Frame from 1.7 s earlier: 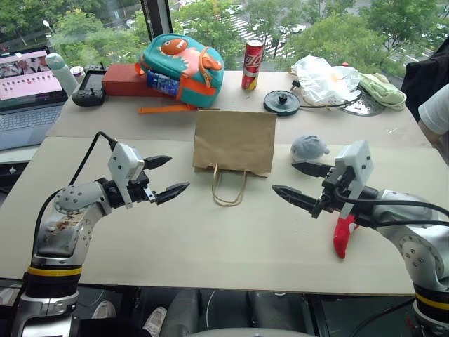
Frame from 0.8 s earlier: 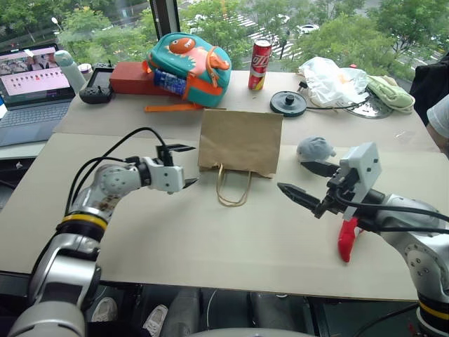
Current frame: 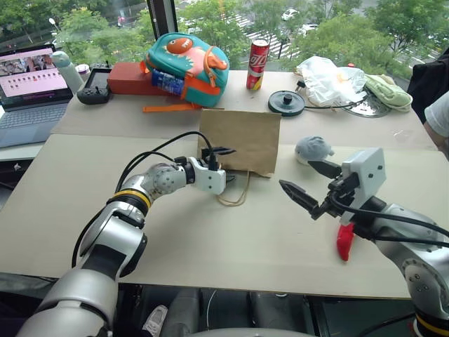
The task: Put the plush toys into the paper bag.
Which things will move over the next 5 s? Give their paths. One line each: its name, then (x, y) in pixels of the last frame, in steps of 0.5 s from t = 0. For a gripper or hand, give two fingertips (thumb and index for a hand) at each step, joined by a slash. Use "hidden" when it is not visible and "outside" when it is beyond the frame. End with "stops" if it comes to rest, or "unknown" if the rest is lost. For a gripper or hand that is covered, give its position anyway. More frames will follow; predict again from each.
brown paper bag: (238, 143) (238, 140) (239, 136) (240, 134) (246, 135) (246, 136) stops
red-handled scissors: hidden hidden hidden (44, 133) (38, 140) stops
left gripper: (236, 151)/(236, 177) (238, 148)/(238, 165) (240, 144)/(241, 153) (244, 139)/(245, 141) (251, 125)/(252, 127) (253, 117)/(253, 120) (253, 106)/(254, 108) (253, 104)/(254, 106) (251, 110)/(252, 112) stops
right gripper: (307, 161)/(279, 180) (305, 164)/(279, 179) (302, 167)/(279, 177) (291, 168)/(274, 174) (255, 161)/(251, 162) (242, 158)/(238, 161) (237, 161)/(233, 164) (251, 154)/(245, 157) (293, 143)/(283, 146) (321, 137)/(305, 141) (309, 140)/(293, 145)
human hand: outside outside outside (42, 132)/(49, 133) (33, 136)/(39, 139) outside outside outside outside outside outside

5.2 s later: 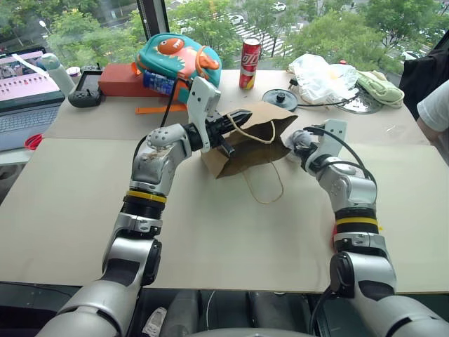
brown paper bag: (248, 138) (250, 133) (249, 136) (248, 138) (247, 140) (247, 138) (248, 140) (248, 142) (247, 143) (246, 143) (239, 143)
gray round plush toy: (301, 145) (374, 112) (298, 145) (276, 144) (254, 144) (240, 145) (239, 148) (240, 149) hidden hidden hidden
red chili plush toy: (348, 228) (348, 228) (348, 228) (348, 228) (348, 228) (348, 228) (348, 228) (350, 225) (319, 198) (280, 167) (251, 142)
left gripper: (252, 112)/(253, 114) (250, 111)/(251, 113) (253, 106)/(253, 108) (258, 107)/(258, 109) (263, 108)/(263, 110) (258, 113)/(259, 115) (257, 116)/(257, 118) (258, 116)/(259, 119) (260, 115)/(261, 117) (262, 112)/(263, 114) (263, 111)/(264, 113)
right gripper: (307, 142)/(295, 147) (382, 110)/(371, 114) (307, 140)/(295, 144) (286, 137)/(272, 142) (265, 133)/(249, 140) (304, 146)/(277, 148) (357, 203)/(326, 200) (359, 221)/(337, 222) (324, 196)/(307, 200) (283, 164)/(268, 168) (258, 137)/(248, 142)

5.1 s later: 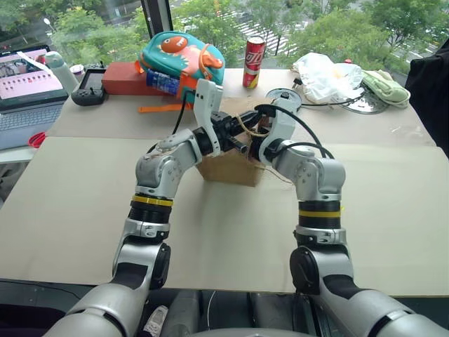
brown paper bag: (236, 143) (234, 144) (234, 145) (234, 145) (234, 145) (233, 144) (233, 143) (248, 150) (257, 156) (259, 161) (258, 161)
red chili plush toy: (249, 140) (247, 145) (249, 147) (249, 147) (249, 149) (249, 147) (248, 146) (264, 143) (268, 148) (269, 152) (269, 153)
left gripper: (263, 111)/(264, 113) (264, 112)/(265, 114) (264, 113)/(265, 115) (263, 113)/(263, 116) (262, 114)/(262, 117) (259, 114)/(260, 116) (257, 113)/(258, 115) (269, 105)/(269, 108) (255, 127)/(255, 132) (244, 141)/(250, 145) (232, 152)/(241, 161)
right gripper: (258, 133)/(249, 138) (276, 130)/(251, 133) (307, 160)/(279, 162) (288, 163)/(267, 172) (270, 167)/(255, 181) (269, 172)/(261, 180) (269, 175)/(267, 178) (283, 154)/(281, 156) (277, 157)/(274, 159) (282, 162)/(269, 169) (289, 174)/(278, 181)

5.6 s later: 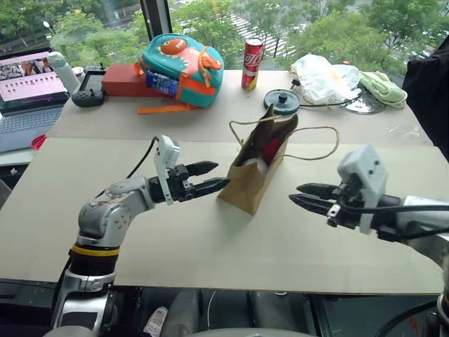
brown paper bag: (257, 161) (258, 162) (258, 157) (260, 152) (269, 154) (269, 151) (265, 148) (237, 199) (228, 229) (225, 228) (222, 227)
gray round plush toy: (255, 171) hidden hidden hidden hidden hidden hidden hidden hidden hidden (214, 225)
red chili plush toy: (269, 153) hidden hidden hidden hidden hidden hidden hidden hidden hidden (243, 220)
left gripper: (218, 164)/(230, 180) (230, 168)/(243, 187) (237, 167)/(249, 184) (238, 163)/(246, 173) (240, 165)/(241, 167) (239, 162)/(240, 164) (222, 157)/(225, 159) (190, 194)/(192, 196) (182, 218)/(184, 220) (170, 203)/(170, 218) (159, 187)/(156, 216)
right gripper: (296, 187)/(288, 196) (262, 165)/(259, 168) (252, 156)/(249, 158) (250, 153)/(247, 156) (250, 152)/(247, 154) (267, 153)/(265, 155) (318, 159)/(316, 161) (329, 172)/(327, 174) (321, 179)/(319, 182) (317, 185)/(316, 187) (314, 190)/(312, 193)

